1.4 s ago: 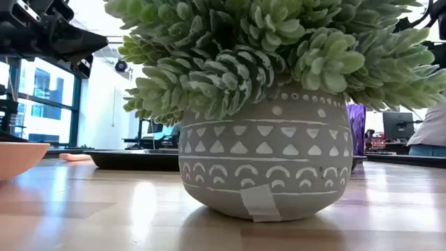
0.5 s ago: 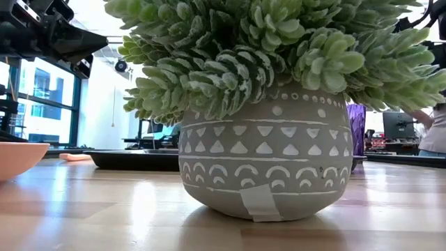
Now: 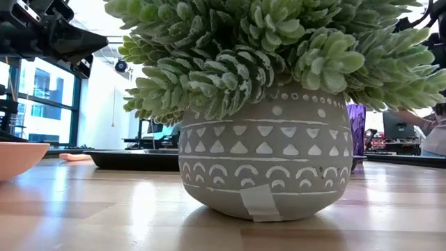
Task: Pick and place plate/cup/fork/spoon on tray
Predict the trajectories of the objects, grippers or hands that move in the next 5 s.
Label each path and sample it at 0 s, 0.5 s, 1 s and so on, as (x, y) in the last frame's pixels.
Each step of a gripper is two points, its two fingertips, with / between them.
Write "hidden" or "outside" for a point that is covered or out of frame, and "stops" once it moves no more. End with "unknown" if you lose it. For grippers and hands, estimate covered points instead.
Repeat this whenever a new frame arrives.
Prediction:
left gripper: (108, 43)/(107, 39) (108, 43)/(107, 39) (108, 43)/(107, 39) (108, 43)/(107, 39) (108, 43)/(107, 38) (108, 43)/(107, 38) (113, 48)/(110, 41) (116, 46)/(110, 33) (103, 17)/(99, 6) (62, 25)/(76, 27) (21, 33)/(53, 47)

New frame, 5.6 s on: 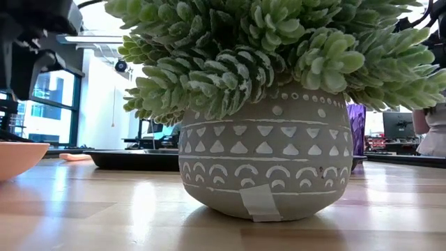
peach plate: (6, 160) (6, 160) (6, 160) (7, 160) (10, 162) (16, 162) (33, 138) (57, 119) (122, 111) (183, 91) hidden
left gripper: (0, 98)/(23, 100) (0, 121)/(18, 120) (0, 145)/(11, 143) (0, 157)/(6, 155) (0, 160)/(5, 157) (1, 157)/(7, 155) (21, 123)/(24, 121) (63, 102)/(67, 100) (108, 99)/(112, 97) (168, 83)/(171, 81) (195, 88)/(199, 87)

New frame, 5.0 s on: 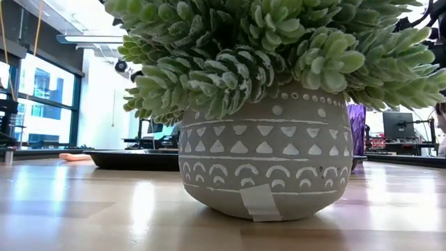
peach plate: hidden hidden (209, 134) (210, 137) (211, 143) (212, 147) (212, 153) stops
left gripper: (195, 87)/(199, 86) (196, 106)/(199, 105) (196, 125)/(200, 124) (197, 136)/(201, 135) (197, 143)/(203, 141) (194, 145)/(208, 142) (189, 137)/(213, 134) (189, 109)/(213, 106) (188, 82)/(213, 79) (174, 73)/(198, 71) (171, 73)/(195, 71)
right gripper: (373, 59)/(374, 56) (373, 59)/(374, 56) (373, 59)/(374, 56) (373, 59)/(374, 56) (373, 59)/(374, 56) (373, 59)/(374, 56) (373, 59)/(374, 56) (373, 59)/(374, 56) (373, 59)/(374, 56) (371, 58)/(372, 54) (362, 52)/(365, 49)

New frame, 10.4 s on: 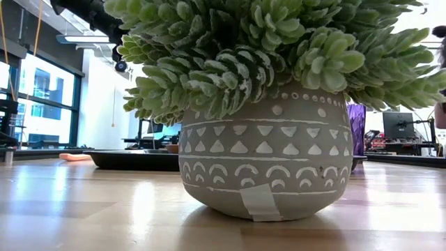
metal spoon with peach handle: hidden hidden hidden hidden hidden hidden hidden (438, 145) (404, 130) (369, 115) hidden
right gripper: outside outside outside outside outside outside outside outside (391, 135)/(387, 133) (346, 117)/(343, 115) outside

